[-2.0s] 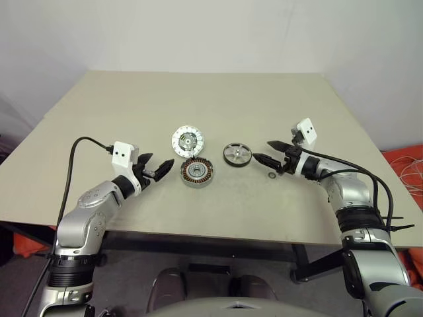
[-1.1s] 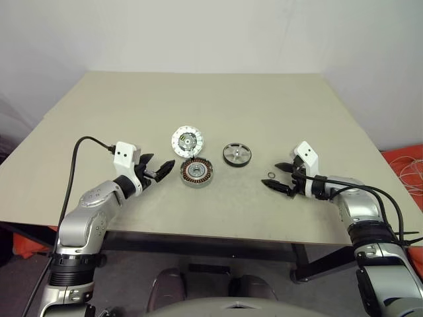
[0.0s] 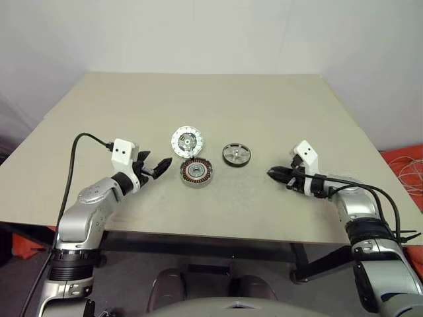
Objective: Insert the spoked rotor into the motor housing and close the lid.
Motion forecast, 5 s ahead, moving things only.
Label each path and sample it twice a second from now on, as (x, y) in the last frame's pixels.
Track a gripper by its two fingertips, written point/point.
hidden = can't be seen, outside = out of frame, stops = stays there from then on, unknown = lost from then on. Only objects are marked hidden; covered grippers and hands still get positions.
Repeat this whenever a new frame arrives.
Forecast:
right gripper: (270, 169)/(266, 172) (228, 150)/(225, 153) (201, 161)/(198, 165) (193, 166)/(190, 170) (196, 166)/(193, 170) (197, 165)/(194, 170) (196, 165)/(192, 172) (194, 162)/(189, 173) (192, 159)/(187, 167) (193, 159)/(190, 163) (199, 157)/(196, 161)

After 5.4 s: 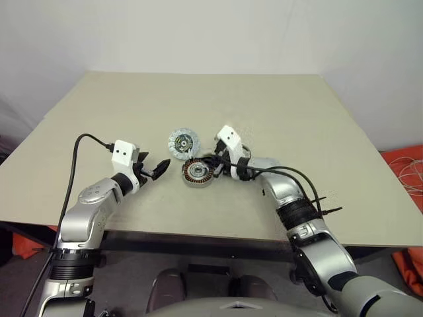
spoked rotor: (237, 155) (236, 155) (235, 154) (231, 153) (229, 151) (224, 150) (221, 162) (220, 166) (220, 166) (218, 164) (215, 160)
left gripper: (149, 153)/(171, 159) (151, 153)/(172, 159) (151, 155)/(172, 161) (150, 156)/(172, 162) (151, 156)/(172, 163) (155, 160)/(175, 168) (157, 165)/(175, 174) (158, 166)/(176, 175) (158, 166)/(177, 176) stops
right gripper: (204, 156)/(200, 159) (240, 143)/(234, 148) (244, 147)/(246, 152) (230, 149)/(232, 153) (226, 148)/(227, 152) (222, 147)/(223, 151) (208, 153)/(209, 158) (224, 154)/(226, 159) (230, 156)/(233, 161) (227, 154)/(230, 160) (223, 153)/(225, 158)

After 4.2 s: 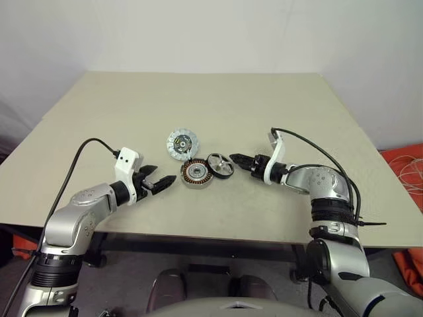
spoked rotor: (220, 166) (217, 162) (213, 159) (211, 156) (204, 159) (197, 163) (197, 164) (197, 166) (197, 167) stops
round silver motor lid: (184, 144) (181, 145) (178, 146) (176, 147) (176, 147) (176, 147) (176, 147) (176, 147) (177, 147) (179, 147) (181, 146)
right gripper: (229, 155)/(233, 161) (225, 154)/(228, 159) (221, 153)/(223, 157) (217, 152)/(219, 156) (210, 155)/(212, 159) (202, 158)/(204, 162) (202, 160)/(204, 164) (202, 160)/(205, 164) (199, 158)/(205, 166) (198, 157)/(205, 167) (200, 158)/(202, 165)

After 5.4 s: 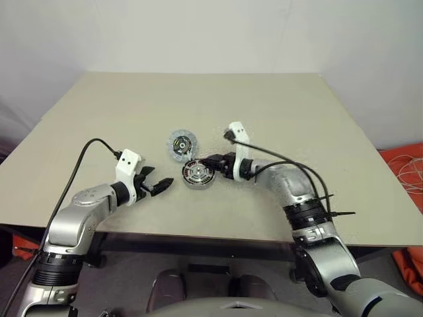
round silver motor lid: (182, 145) (182, 145) (182, 145) (182, 145) (182, 145) (182, 145) (182, 146) (181, 147) (179, 149) (180, 146) (199, 143)
left gripper: (155, 168)/(174, 178) (156, 168)/(175, 178) (156, 168)/(175, 178) (158, 168)/(177, 178) (161, 168)/(180, 178) (161, 167)/(180, 176) (159, 165)/(179, 175) (161, 166)/(180, 176) (162, 167)/(182, 176) (164, 168)/(183, 177) (164, 171)/(184, 180)
right gripper: (202, 159)/(200, 163) (196, 159)/(194, 163) (199, 164)/(196, 168) (208, 163)/(207, 177) (207, 158)/(212, 179) (207, 164)/(213, 187) (206, 167)/(214, 191) (203, 166)/(212, 190) (200, 166)/(211, 188) (200, 164)/(208, 186) (202, 158)/(204, 181)

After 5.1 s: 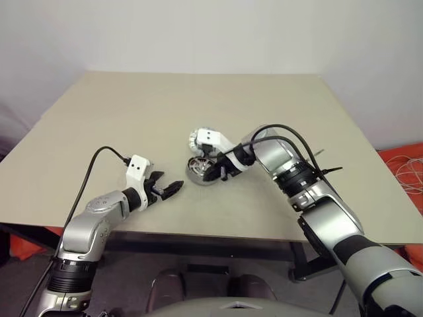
spoked rotor: (202, 166) (212, 162) (202, 171) (202, 171) (199, 171) (198, 171) (198, 171) (198, 171) (199, 171) (205, 169) (210, 171)
motor housing with copper coils: (202, 170) (211, 165) (202, 174) (202, 174) (199, 174) (198, 174) (198, 174) (198, 174) (199, 173) (204, 171) (210, 173)
round silver motor lid: (204, 142) (228, 140) (222, 146) (222, 146) (219, 146) (218, 147) (218, 147) (218, 147) (220, 148) (230, 154) hidden
right gripper: (202, 157)/(203, 180) (210, 149)/(202, 169) (194, 150)/(184, 168) (187, 140)/(186, 163) (212, 166)/(222, 191) (207, 166)/(217, 191) (204, 166)/(215, 188) (212, 168)/(222, 191) (209, 166)/(220, 189) (209, 162)/(218, 186) (211, 160)/(215, 184)

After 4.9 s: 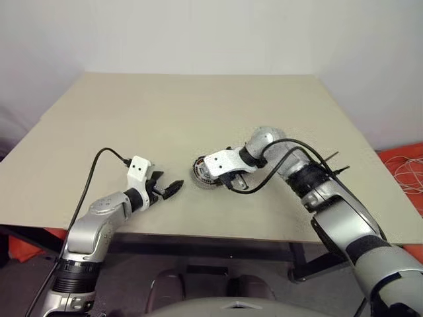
spoked rotor: (208, 170) (219, 174) (216, 178) (215, 178) (216, 178) (216, 178) (216, 178) (216, 178) hidden hidden hidden
motor housing with copper coils: (208, 172) (219, 176) (216, 180) stops
round silver motor lid: hidden (256, 177) (253, 181) (249, 186) (250, 186) (250, 186) (245, 183) (228, 177) (216, 180) stops
right gripper: (209, 160)/(214, 184) (219, 163)/(219, 187) (216, 167)/(215, 192) (204, 170)/(203, 201) (217, 143)/(213, 156) (272, 158)/(270, 170) (255, 171)/(254, 182) (234, 170)/(231, 177) (215, 172)/(212, 177) (208, 168)/(204, 172) (206, 163)/(202, 171)

